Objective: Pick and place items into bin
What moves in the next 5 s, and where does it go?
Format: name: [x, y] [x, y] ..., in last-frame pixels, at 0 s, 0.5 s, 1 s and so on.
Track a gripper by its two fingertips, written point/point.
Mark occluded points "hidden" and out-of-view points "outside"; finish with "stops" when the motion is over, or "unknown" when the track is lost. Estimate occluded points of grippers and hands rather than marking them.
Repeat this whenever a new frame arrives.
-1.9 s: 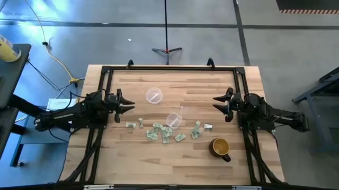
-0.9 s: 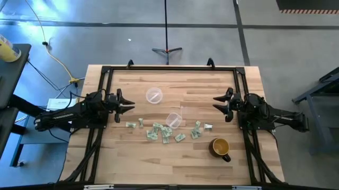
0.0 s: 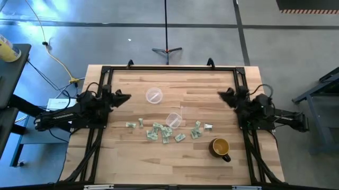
green and white packet: [208, 127] [208, 127] [208, 127] [208, 127] hidden hidden hidden hidden hidden hidden [174, 123]
robot's left gripper: [132, 95]/[130, 96] [131, 94]/[130, 95] [134, 99]/[134, 100] stops
robot's right gripper: [220, 95]/[217, 92] [222, 87]/[220, 85] [215, 118]/[217, 114] [211, 128]/[212, 118] [207, 130]/[209, 120] [209, 133]/[209, 123] [209, 127]/[209, 124] [186, 118]/[187, 118] [174, 120]/[174, 120] [178, 121]/[178, 114] [201, 128]/[197, 120]

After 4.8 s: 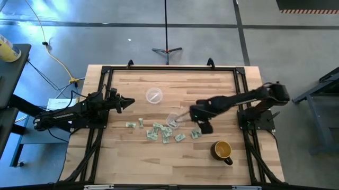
green packet: [198, 125] hidden hidden hidden hidden hidden hidden hidden hidden hidden [174, 122]
robot's right gripper: [200, 125]/[199, 117] [200, 128]/[196, 121] [198, 128]/[195, 122] [198, 119]/[197, 119] [178, 112]/[178, 111] [173, 118]/[174, 117] [174, 119]/[175, 117] [173, 124]/[175, 122] [173, 128]/[174, 126] [175, 121]/[176, 118] [193, 133]/[194, 127]

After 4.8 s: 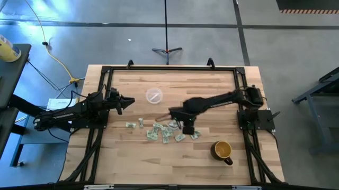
green packet: [193, 135] hidden hidden hidden hidden hidden hidden hidden hidden [174, 121] [174, 121]
robot's right gripper: [188, 123]/[188, 119] [192, 140]/[195, 132] [190, 137]/[194, 130] [192, 138]/[195, 132] [196, 132]/[196, 131] [178, 114]/[178, 114] [173, 125]/[173, 125] [173, 123]/[175, 119] [197, 137]/[198, 130] [197, 135]/[199, 126] [197, 132]/[200, 126]

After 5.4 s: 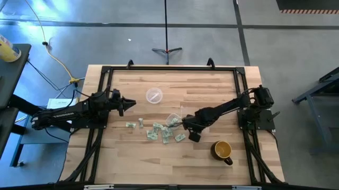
robot's right gripper: [195, 129]/[196, 128] [175, 117]/[175, 116] [171, 122]/[171, 122] [173, 126]/[174, 122] [182, 132]/[181, 126] [180, 142]/[177, 134] [182, 142]/[179, 134] [182, 143]/[180, 136] [184, 140]/[183, 139] [184, 128]/[184, 128] [176, 120]/[176, 120]

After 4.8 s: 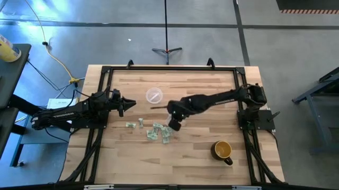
clear plastic cup: [174, 121] [174, 121] [174, 121] [174, 121] [174, 121] [174, 121] [174, 121] [179, 119] stops
green and white packet: hidden hidden [173, 125] [173, 125] [173, 125] [173, 125] [174, 125] [179, 123] stops
green packet: hidden hidden [173, 122] [173, 122] [173, 122] [173, 122] [174, 122] [179, 120] stops
green packet: hidden hidden hidden hidden [174, 122] [174, 122] [175, 122] [180, 120] stops
robot's left gripper: [136, 102]/[136, 104] [136, 102]/[136, 104] [136, 104]/[136, 106] [140, 104]/[139, 106] [153, 115]/[153, 115] [163, 122]/[163, 123] [167, 127]/[167, 128] [174, 128]/[174, 129] [164, 133]/[162, 136] [168, 127]/[163, 133] [167, 128]/[164, 133]
robot's right gripper: [174, 118]/[174, 118] [174, 122]/[174, 122] [174, 125]/[175, 119] [190, 120]/[191, 115] [195, 120]/[196, 119] [193, 117]/[193, 115] [193, 115]/[194, 114] [192, 118]/[193, 117] stops

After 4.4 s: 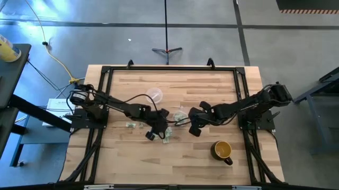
green packet: [165, 131] hidden hidden hidden hidden hidden hidden [179, 119] stops
robot's left gripper: [168, 126]/[164, 133] [168, 128]/[164, 133] [166, 130]/[165, 131] [165, 125]/[165, 126] [177, 115]/[177, 116] [180, 117]/[179, 118] [179, 116]/[178, 120] [173, 114]/[171, 121] [156, 118]/[154, 126] [161, 121]/[159, 129] [159, 122]/[158, 125]
robot's right gripper: [191, 120]/[192, 118] [191, 118]/[192, 116] [192, 118]/[192, 116] [192, 117]/[193, 115] [195, 112]/[197, 111] [208, 108]/[209, 107] [207, 108]/[209, 107] [207, 108]/[209, 107] [201, 117]/[203, 115] [201, 118]/[205, 114] [202, 117]/[206, 113]

